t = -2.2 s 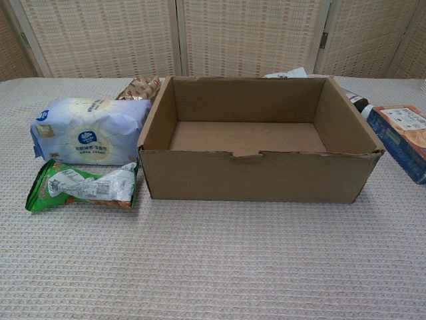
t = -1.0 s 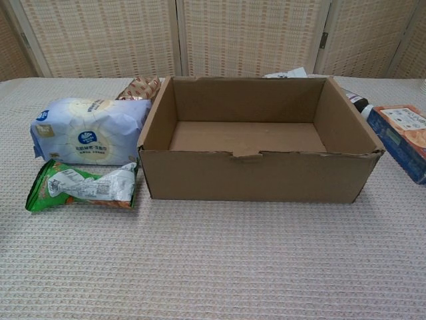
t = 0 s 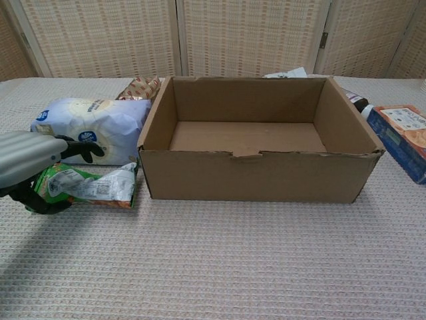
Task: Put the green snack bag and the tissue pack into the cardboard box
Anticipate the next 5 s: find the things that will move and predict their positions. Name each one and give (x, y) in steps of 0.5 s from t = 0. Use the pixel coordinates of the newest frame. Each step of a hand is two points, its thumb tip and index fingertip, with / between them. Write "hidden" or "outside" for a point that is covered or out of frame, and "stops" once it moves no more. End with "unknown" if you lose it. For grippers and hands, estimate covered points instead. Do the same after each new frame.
green snack bag: (83, 186) (83, 186) (79, 185) (53, 165) (43, 91) (155, 49) (237, 62) (244, 106) (230, 155) stops
five-fingered robot hand: (71, 203)/(103, 155) (75, 203)/(102, 165) (71, 199)/(85, 175) (38, 171)/(45, 157) (22, 95)/(29, 76) (136, 57)/(144, 33) (222, 74)/(228, 52) (207, 79)/(226, 39) (144, 87)/(184, 27) (67, 126)/(109, 82) (72, 131)/(106, 88)

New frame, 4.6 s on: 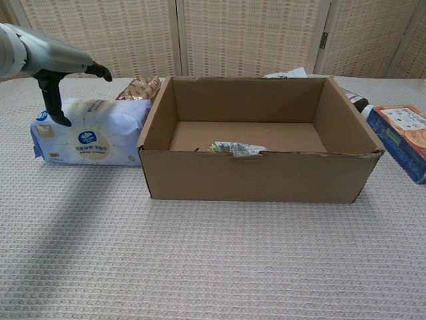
light blue tissue pack: (90, 131) (90, 131) (90, 131) (86, 135) (59, 93) (81, 39) (157, 14) (250, 46) (231, 105) (221, 118) (221, 118)
five-fingered robot hand: (70, 125)/(110, 81) (72, 132)/(104, 89) (69, 137)/(99, 97) (64, 135)/(86, 105) (46, 79)/(63, 56) (71, 14)/(88, 9) outside (265, 26)/(280, 0) (231, 33)/(263, 0) outside outside

